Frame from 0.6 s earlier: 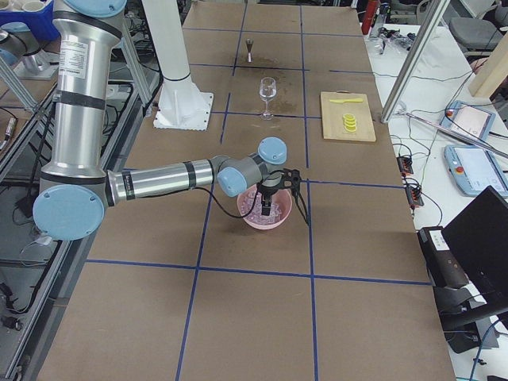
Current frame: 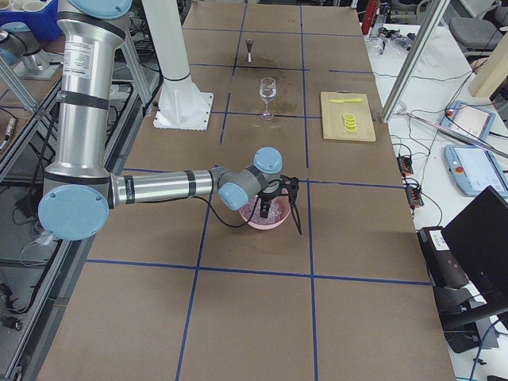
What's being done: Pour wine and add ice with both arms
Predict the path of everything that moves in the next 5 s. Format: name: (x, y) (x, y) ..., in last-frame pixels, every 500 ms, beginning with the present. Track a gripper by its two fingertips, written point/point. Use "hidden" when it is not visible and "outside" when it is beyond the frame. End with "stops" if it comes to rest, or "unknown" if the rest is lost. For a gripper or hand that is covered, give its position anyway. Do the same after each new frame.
clear ice cube: (264, 217) (272, 193) (279, 169) (281, 141) (275, 107) (270, 77) (268, 79) (267, 83) (267, 91) hidden hidden
robot's right gripper: (269, 195)/(265, 215) (267, 201)/(266, 208) (270, 181)/(270, 186) (293, 123)/(292, 129) (284, 82)/(283, 87) (274, 73)/(272, 77) (270, 75)/(268, 79) (270, 74)/(267, 82) (277, 83)/(271, 96) (291, 114)/(288, 131) (302, 152)/(303, 170)

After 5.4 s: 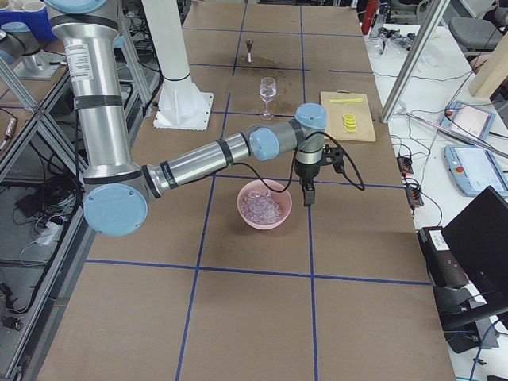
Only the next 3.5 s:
robot's right gripper: (303, 185)/(307, 205) (295, 202)/(299, 225) (283, 230)/(288, 256) (282, 238)/(285, 265) (284, 237)/(287, 264) (284, 237)/(287, 264) (283, 238)/(286, 265) (281, 240)/(284, 267)

